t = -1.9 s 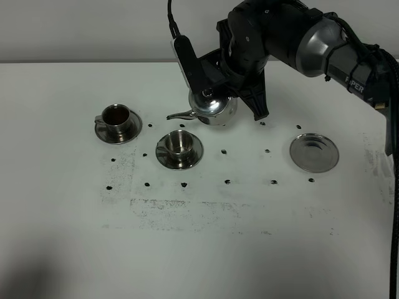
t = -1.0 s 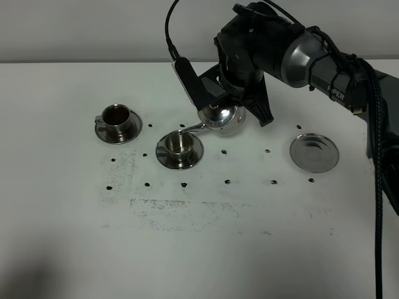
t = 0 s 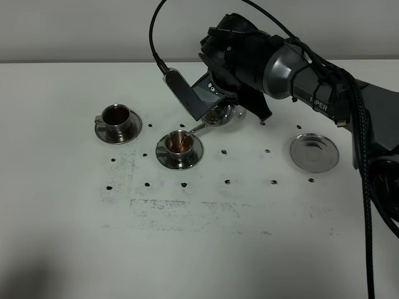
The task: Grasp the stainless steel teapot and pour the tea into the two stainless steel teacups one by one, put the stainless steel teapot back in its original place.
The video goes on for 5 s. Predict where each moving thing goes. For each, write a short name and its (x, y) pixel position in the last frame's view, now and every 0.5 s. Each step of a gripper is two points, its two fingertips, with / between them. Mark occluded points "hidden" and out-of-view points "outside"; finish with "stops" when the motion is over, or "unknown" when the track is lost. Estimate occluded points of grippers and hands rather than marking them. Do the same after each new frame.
stainless steel teapot: (223, 110) (219, 108) (217, 105) (217, 103) (217, 103) (217, 102) (217, 102) (216, 100) (214, 99) (218, 135) (220, 166)
black robot gripper: (241, 94)/(238, 88) (237, 91)/(234, 85) (235, 89)/(232, 82) (234, 86)/(231, 80) (234, 85)/(231, 79) (233, 84)/(230, 78) (233, 84)/(230, 77) (233, 83)/(230, 77) (235, 88)/(232, 81) (241, 140)/(243, 134) (244, 185)/(250, 180)

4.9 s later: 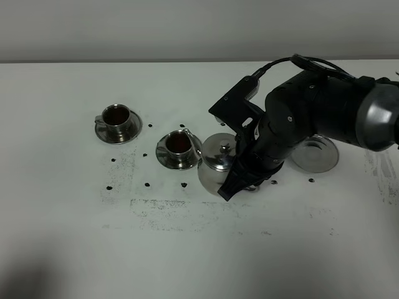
stainless steel teapot: (221, 164) (213, 174) (259, 151) (319, 137) (320, 137) (320, 138) stops
black robot gripper: (246, 184)/(251, 178) (237, 193)/(243, 187) (281, 175)/(287, 170) (333, 163)/(340, 158) (332, 163)/(339, 159) (331, 163)/(338, 159) (330, 164)/(337, 160) (331, 166)/(338, 162) (327, 167)/(344, 159) outside outside

